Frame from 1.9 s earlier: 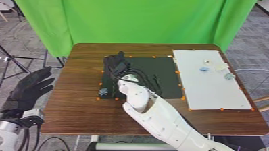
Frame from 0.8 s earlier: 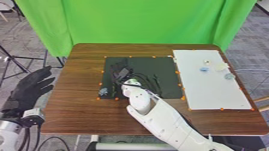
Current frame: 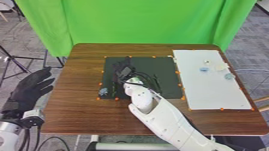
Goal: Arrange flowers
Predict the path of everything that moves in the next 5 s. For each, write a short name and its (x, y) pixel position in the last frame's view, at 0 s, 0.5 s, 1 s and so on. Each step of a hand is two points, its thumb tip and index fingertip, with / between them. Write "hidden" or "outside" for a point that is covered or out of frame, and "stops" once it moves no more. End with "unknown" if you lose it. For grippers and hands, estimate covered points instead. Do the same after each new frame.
left hand: (53, 87)/(50, 68) (52, 88)/(49, 68) (48, 91)/(44, 71) (47, 92)/(43, 72) (46, 92)/(43, 72) (46, 93)/(42, 73) (46, 93)/(42, 73) (47, 92)/(43, 72) (48, 92)/(45, 71) stops
right hand: (116, 77)/(114, 71) (111, 78)/(115, 66) (140, 58)/(147, 43) (201, 66)/(211, 52) (197, 66)/(204, 54) (192, 65)/(197, 56) (184, 65)/(187, 59) (160, 68)/(161, 63) (137, 71)/(135, 67) (133, 73)/(130, 69) (132, 74)/(130, 67)

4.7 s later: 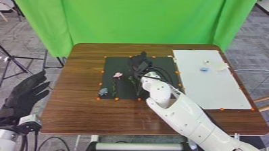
small light blue flower: (204, 69) (204, 69) (204, 69) hidden hidden hidden hidden (195, 72) hidden hidden hidden
right hand: (133, 73)/(130, 69) (132, 74)/(130, 66) (144, 73)/(144, 62) (177, 69)/(180, 57) (199, 69)/(203, 59) (201, 69)/(204, 63) (200, 68)/(204, 59) (196, 68)/(201, 55) (191, 72)/(194, 61) (190, 73)/(192, 67) (179, 66)/(180, 61)

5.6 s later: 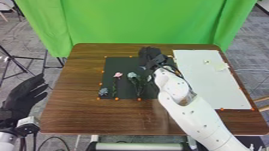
small light blue flower: (143, 67) hidden hidden hidden hidden (142, 78) stops
large white flower: (221, 67) (221, 67) (221, 67) (221, 67) (221, 67) (221, 67) hidden hidden (213, 66) (187, 63) (159, 65)
right hand: (142, 66)/(140, 61) (139, 73)/(137, 68) (141, 76)/(139, 72) (141, 78)/(138, 70) (160, 70)/(161, 60) (178, 63)/(183, 49) (194, 68)/(198, 56) (209, 72)/(213, 62) (213, 72)/(215, 64) (188, 68)/(189, 60) (161, 69)/(160, 61)

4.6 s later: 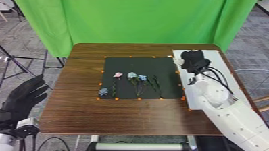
large white flower: (180, 62) (153, 66) (155, 66) (156, 67) (156, 68) stops
right hand: (182, 67)/(183, 59) (156, 70)/(154, 62) (158, 70)/(155, 63) (159, 71)/(157, 63) (160, 72)/(157, 64) (161, 74)/(160, 62) (173, 67)/(177, 50) (197, 67)/(203, 54) (191, 72)/(193, 62) (184, 77)/(183, 70) (170, 82)/(166, 77)

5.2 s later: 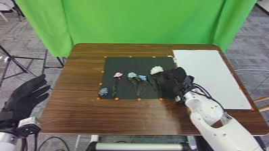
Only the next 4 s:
left hand: (49, 94)/(45, 75) (49, 94)/(45, 75) (49, 94)/(45, 75) (53, 90)/(47, 68) (61, 85)/(52, 60) (62, 86)/(52, 61) (65, 86)/(55, 62) (66, 86)/(57, 62) (69, 87)/(60, 63)
right hand: (163, 84)/(159, 79) (166, 86)/(162, 80) (168, 77)/(166, 65) (183, 71)/(182, 55) (180, 75)/(191, 54) (186, 78)/(195, 57) (186, 74)/(200, 53) (186, 76)/(198, 55) (183, 77)/(194, 56)

